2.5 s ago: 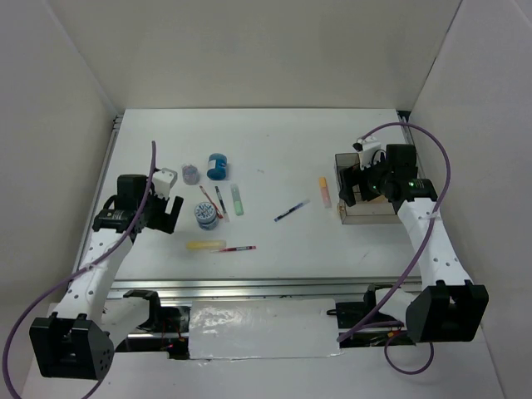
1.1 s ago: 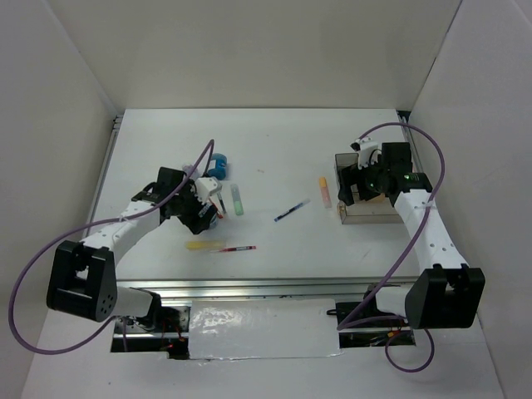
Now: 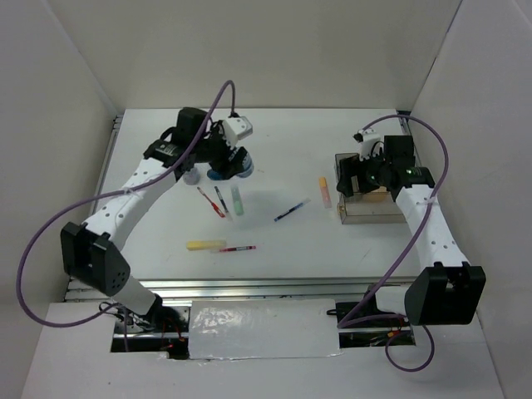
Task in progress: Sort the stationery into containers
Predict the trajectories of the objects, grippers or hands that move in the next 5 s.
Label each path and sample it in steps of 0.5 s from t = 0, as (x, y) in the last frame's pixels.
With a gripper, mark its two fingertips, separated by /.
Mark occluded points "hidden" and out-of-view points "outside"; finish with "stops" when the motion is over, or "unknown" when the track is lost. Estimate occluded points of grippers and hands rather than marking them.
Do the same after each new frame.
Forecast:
blue jar with patterned lid: (243, 165) (270, 184) (274, 187) (274, 187) (274, 187) (274, 187) (276, 187) (318, 177) (379, 161) (400, 154) (400, 157)
robot's left gripper: (233, 153)/(244, 170) (265, 175)/(275, 189) (267, 173)/(280, 189) (209, 128)/(231, 139) (176, 165)/(201, 172) (177, 165)/(201, 172) (178, 166)/(202, 172) (178, 166)/(202, 172) (182, 164)/(205, 171) (184, 166)/(207, 173) (185, 167)/(208, 174)
robot's right gripper: (338, 187)/(360, 180) (336, 185)/(357, 179) (331, 174)/(352, 170) (296, 166)/(317, 159) (267, 179)/(287, 169) (266, 190)/(285, 179) (269, 189)/(283, 180) (293, 172)/(310, 165) (372, 155)/(393, 154) (391, 151)/(411, 153) (392, 152)/(411, 155)

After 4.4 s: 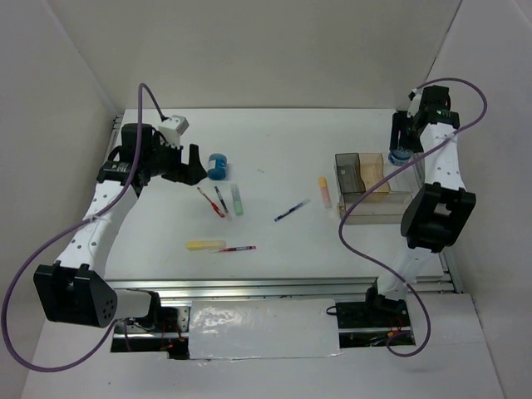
blue jar with patterned lid: (400, 154) (400, 156) (399, 158) (396, 161) (394, 164) stops
robot's left gripper: (183, 166)/(206, 173) (185, 167)/(207, 173) (185, 168)/(208, 174) (184, 168)/(207, 174) (185, 170)/(208, 176) (184, 170)/(207, 176) (197, 155)/(223, 160) (202, 164)/(226, 166) (206, 172)/(228, 173) stops
robot's right gripper: (392, 149)/(412, 150) (391, 154)/(410, 157) (391, 153)/(410, 155) (387, 158)/(405, 161) (386, 157)/(404, 161) (385, 158)/(406, 162) (386, 146)/(408, 150) (379, 161)/(400, 166) (377, 164)/(397, 169) (377, 164)/(397, 168) (374, 161)/(393, 165)

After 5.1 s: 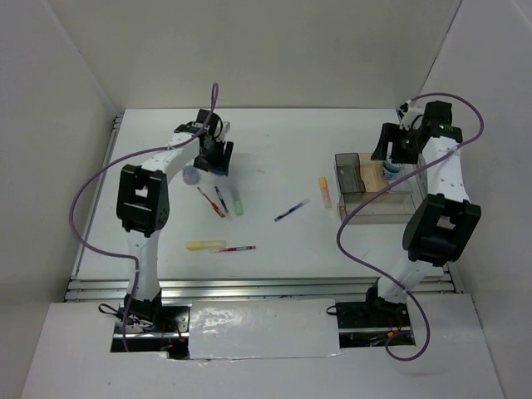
blue jar with white label: (218, 164) (245, 142) (266, 174) (269, 186) (268, 188) (268, 185) (268, 184) (276, 178) (316, 171) (387, 167) (405, 170)
robot's left gripper: (209, 170)/(227, 173) (244, 155)/(253, 167) (264, 181)/(267, 195) (268, 189)/(269, 206) (266, 194)/(266, 212) (268, 188)/(268, 207) (268, 187)/(269, 206) (269, 187)/(270, 205) (240, 164)/(252, 177) (218, 158)/(239, 166) (208, 161)/(232, 166)
robot's right gripper: (372, 158)/(390, 161) (344, 136)/(359, 131) (285, 159)/(295, 143) (272, 178)/(278, 162) (269, 185)/(275, 169) (273, 187)/(276, 175) (269, 190)/(273, 176) (271, 185)/(276, 175) (313, 165)/(323, 158) (381, 162)/(402, 162) (397, 165)/(418, 167)

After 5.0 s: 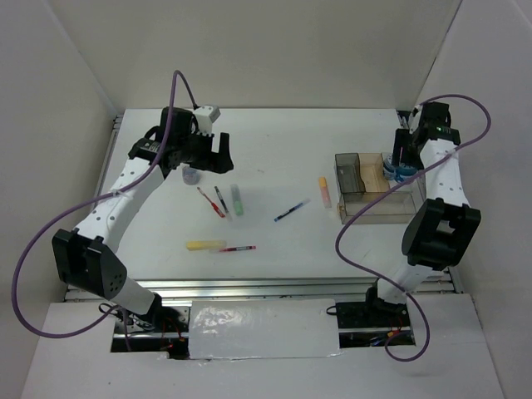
red and black pen: (234, 249) (234, 249) (234, 249) (234, 249) (234, 249) (234, 249) (234, 249) (234, 249) (234, 249) (247, 248) (252, 241)
robot's left gripper: (208, 160)/(233, 166) (206, 163)/(231, 168) (207, 166)/(231, 171) (207, 166)/(231, 172) (208, 179)/(228, 191) (212, 199)/(225, 215) (228, 231)/(232, 244) (230, 235)/(232, 246) (230, 244)/(232, 253) (238, 252)/(239, 254) (254, 244)/(254, 245)
robot's right gripper: (396, 165)/(417, 167) (394, 163)/(415, 166) (392, 165)/(412, 169) (388, 169)/(406, 174) (387, 171)/(406, 176) (385, 170)/(407, 176) (381, 152)/(402, 155) (377, 150)/(398, 151) (371, 152)/(391, 150) (357, 168)/(370, 157) (291, 219)/(291, 206)

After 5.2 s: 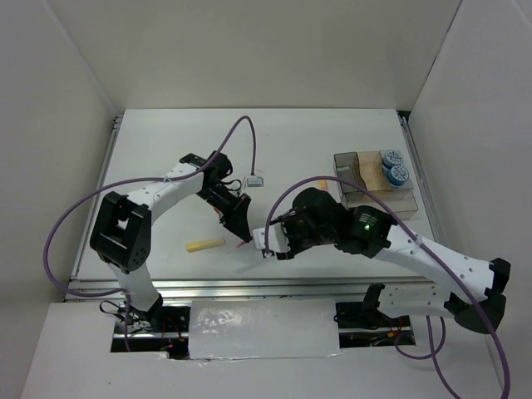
red and black pen: (252, 238) hidden hidden hidden hidden hidden hidden hidden hidden hidden (377, 213)
robot's left gripper: (250, 240)/(250, 241) (251, 242)/(251, 242) (252, 242)/(252, 242) (252, 242)/(253, 242) (251, 242)/(254, 242) (235, 225)/(243, 226) (238, 222)/(248, 228) (225, 199)/(243, 213) (258, 209)/(270, 223) (277, 210)/(285, 220) (281, 216)/(281, 216)
robot's right gripper: (279, 241)/(276, 228) (269, 241)/(265, 229) (264, 243)/(259, 232) (260, 245)/(255, 235) (258, 237)/(258, 237) (334, 203)/(334, 203) (382, 203)/(382, 203) (381, 204)/(380, 199) (376, 189)/(377, 181) (367, 165)/(374, 162) (363, 165)/(369, 164)

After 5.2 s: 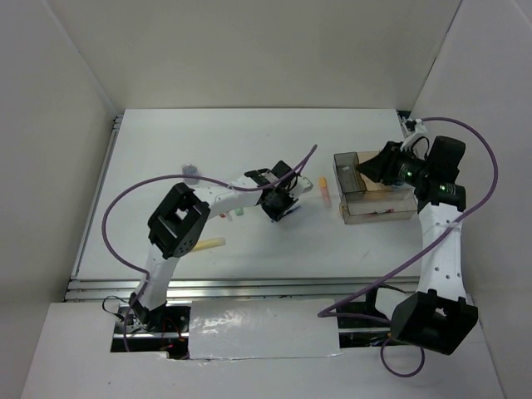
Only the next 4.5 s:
blue pen: (289, 212) (281, 158) (281, 159) (277, 154) (275, 153) (275, 153) (274, 154) (322, 159) hidden hidden
robot's left gripper: (278, 218)/(278, 218) (271, 172)/(271, 172) (271, 175)/(271, 175) (269, 171)/(269, 171) (268, 167)/(268, 167) (268, 167)/(268, 167) (267, 170)/(267, 170) (249, 168)/(260, 173) (228, 160)/(246, 168) (213, 163)/(236, 174)
robot's right gripper: (357, 166)/(363, 166) (317, 138)/(323, 137) (294, 126)/(298, 125) (293, 128)/(298, 128) (284, 132)/(288, 133) (284, 132)/(285, 132) (283, 131)/(284, 131) (309, 128)/(310, 127) (362, 190)/(363, 187) (358, 204)/(358, 201)

